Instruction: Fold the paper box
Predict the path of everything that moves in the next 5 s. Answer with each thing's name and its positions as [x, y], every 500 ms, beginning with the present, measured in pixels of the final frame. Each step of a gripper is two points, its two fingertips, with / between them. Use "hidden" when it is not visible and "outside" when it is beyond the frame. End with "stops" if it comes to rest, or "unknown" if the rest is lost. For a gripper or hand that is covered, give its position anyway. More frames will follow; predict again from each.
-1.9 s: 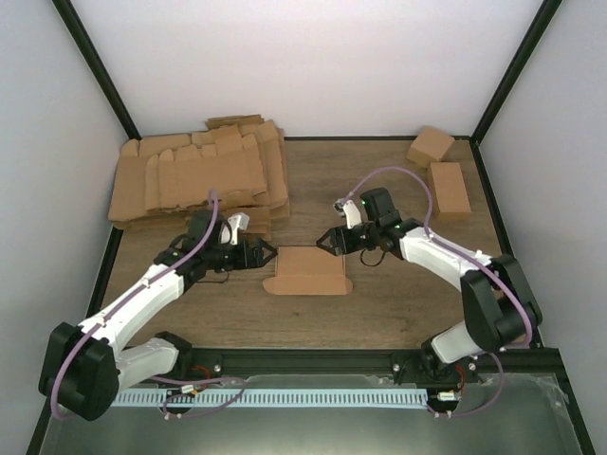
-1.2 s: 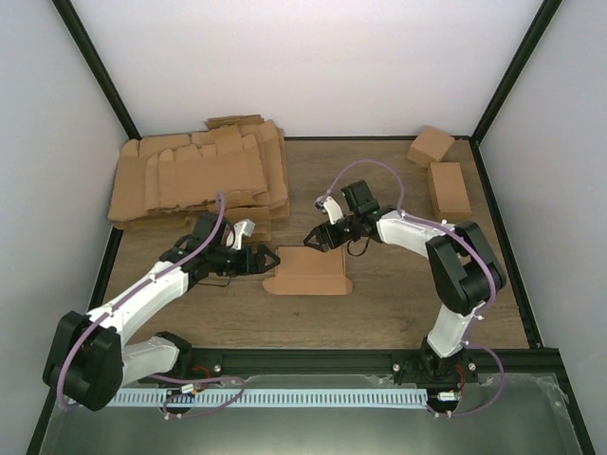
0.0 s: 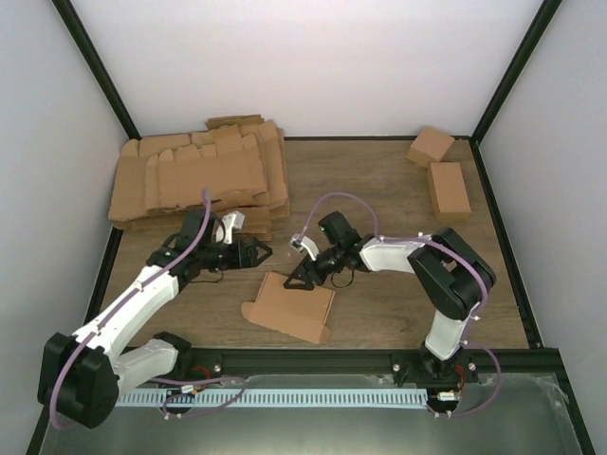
brown cardboard box: [290, 307] [289, 310] [289, 310] [289, 310] [289, 307] [289, 299] [294, 295] [299, 278] [303, 265] stops
robot's left gripper: [249, 254]/[271, 252] [247, 257]/[269, 254] [253, 267]/[274, 263] [255, 269]/[275, 263] [255, 269]/[275, 264] [256, 260]/[276, 255] [259, 226]/[279, 223] [258, 225]/[277, 222] [257, 217]/[276, 215] [260, 238]/[276, 236] [273, 272]/[285, 268]
robot's right gripper: [285, 286]/[291, 277] [297, 279]/[306, 269] [309, 287]/[319, 280] [306, 289]/[316, 282] [305, 289]/[313, 284] [307, 280]/[312, 277] [311, 272]/[314, 271] [315, 263]/[317, 264] [315, 261]/[317, 262] stops

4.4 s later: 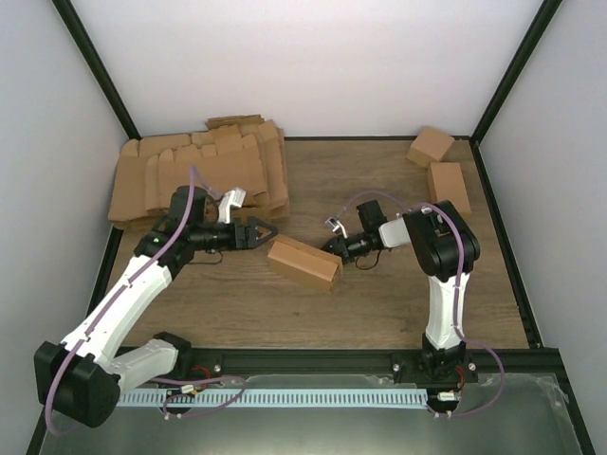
robot's left gripper: [259, 234]/[277, 232] [272, 272]/[284, 268] [266, 263]/[281, 260] [253, 246]/[272, 244] [248, 239]/[275, 238] [250, 245]/[276, 244] [256, 243]/[277, 243] [263, 248]/[276, 248] [268, 248]/[277, 248] [270, 253]/[279, 251] [263, 256]/[279, 253]
robot's right gripper: [314, 258]/[317, 259] [314, 257]/[317, 258] [321, 230]/[327, 231] [333, 210]/[347, 208] [333, 245]/[359, 242] [343, 263]/[367, 270] [333, 276]/[356, 282] [332, 272]/[346, 277] [333, 271]/[342, 275] [335, 267]/[343, 270] [335, 264]/[349, 266]

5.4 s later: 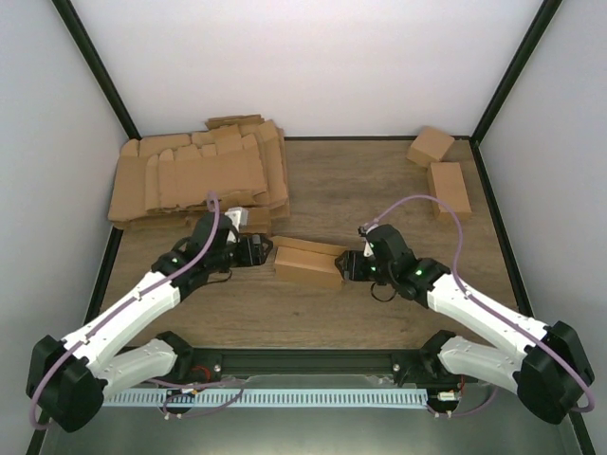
brown cardboard box: [309, 263] [309, 263] [310, 262] [308, 262] [309, 266] [311, 268] [313, 268] [316, 269] [317, 268] [320, 264] [322, 262]
robot's left gripper: [250, 245]/[272, 244] [262, 237]/[280, 240] [268, 242]/[277, 244] [273, 246]/[276, 246] [275, 251]/[275, 251] [275, 260]/[276, 260] [273, 258]/[287, 258] [277, 259]/[289, 259] [281, 259]/[293, 260] [284, 257]/[296, 258] [287, 256]/[298, 257]

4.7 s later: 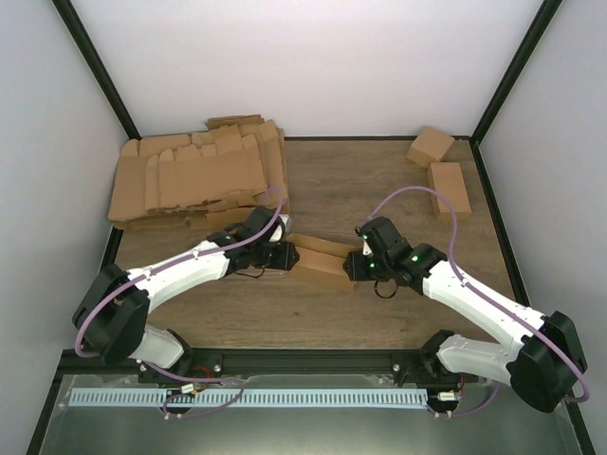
robot's left gripper: [286, 257]/[297, 258] [287, 255]/[298, 257] [287, 256]/[298, 257] [287, 256]/[299, 258] [287, 256]/[299, 257] [288, 256]/[299, 257] [288, 255]/[300, 257] [288, 255]/[300, 257] [279, 255]/[297, 257] [271, 247]/[287, 250] [283, 251]/[287, 252]
robot's right gripper: [344, 266]/[356, 266] [346, 267]/[365, 267] [355, 264]/[368, 264] [357, 266]/[359, 266] [357, 267]/[359, 267] [358, 269]/[359, 269] [360, 269]/[360, 269] [358, 271]/[359, 271] stops

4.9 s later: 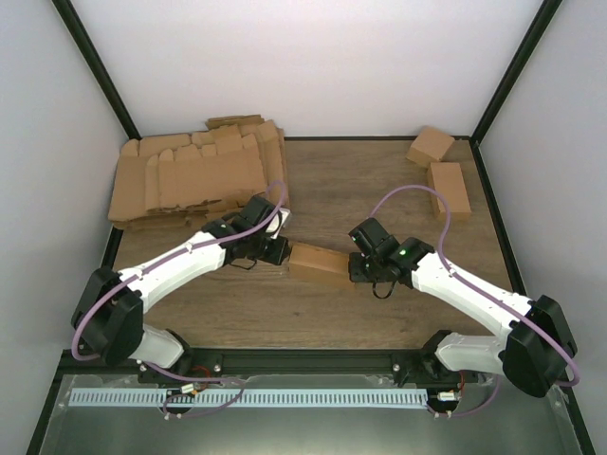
robot's left gripper: [281, 249]/[288, 252] [286, 254]/[286, 254] [286, 256]/[287, 256] [289, 257]/[289, 257] [287, 260]/[288, 260] [287, 262]/[288, 262] [283, 267]/[284, 267] [280, 267]/[285, 268] [273, 260]/[290, 261] [258, 242]/[283, 241] [263, 245]/[283, 239]
robot's right gripper: [355, 270]/[357, 270] [351, 271]/[358, 271] [348, 272]/[357, 272] [348, 272]/[357, 272] [347, 272]/[357, 271] [343, 271]/[357, 270] [342, 270]/[355, 269] [341, 270]/[357, 269] [336, 267]/[363, 265] [341, 249]/[369, 251] [348, 243]/[367, 250]

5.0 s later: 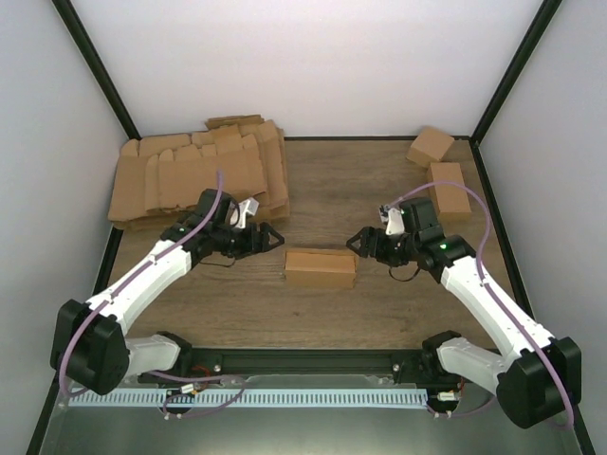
robot's left gripper: [264, 246]/[283, 240] [271, 252]/[287, 246] [276, 254]/[289, 248] [279, 257]/[291, 252] [281, 258]/[292, 253] [281, 260]/[293, 255] [281, 261]/[293, 256] [281, 261]/[293, 256] [277, 257]/[295, 250] [278, 255]/[295, 245] [279, 260]/[293, 251]
robot's right gripper: [348, 243]/[367, 250] [346, 246]/[363, 254] [344, 256]/[357, 263] [343, 256]/[355, 264] [345, 258]/[353, 263] [347, 260]/[353, 264] [351, 261]/[360, 266] [347, 256]/[361, 263] [344, 243]/[363, 253] [349, 242]/[363, 255] [351, 247]/[360, 256]

